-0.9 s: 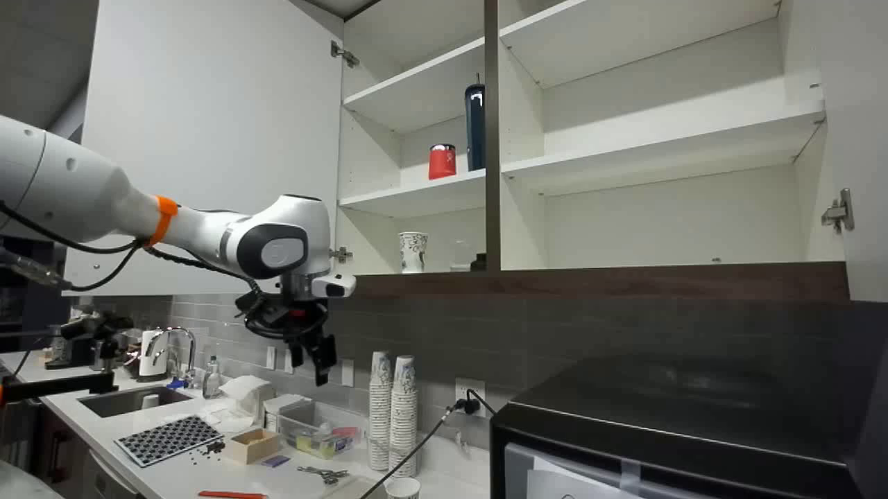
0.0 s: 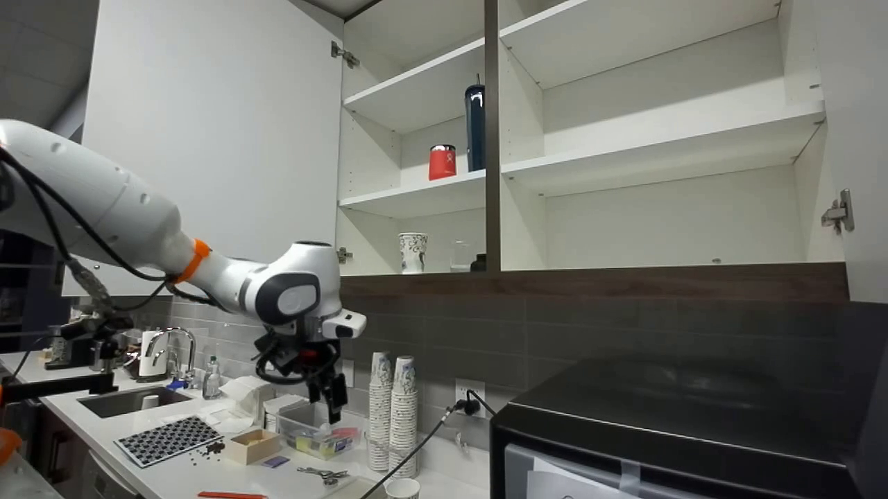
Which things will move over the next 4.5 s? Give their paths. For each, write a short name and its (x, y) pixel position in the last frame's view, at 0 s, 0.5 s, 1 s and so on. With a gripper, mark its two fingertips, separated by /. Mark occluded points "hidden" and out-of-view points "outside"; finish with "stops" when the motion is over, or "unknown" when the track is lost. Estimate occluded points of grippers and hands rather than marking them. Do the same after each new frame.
robot gripper: (333, 424)/(339, 419) (354, 485)/(361, 480) outside outside outside outside outside outside outside outside

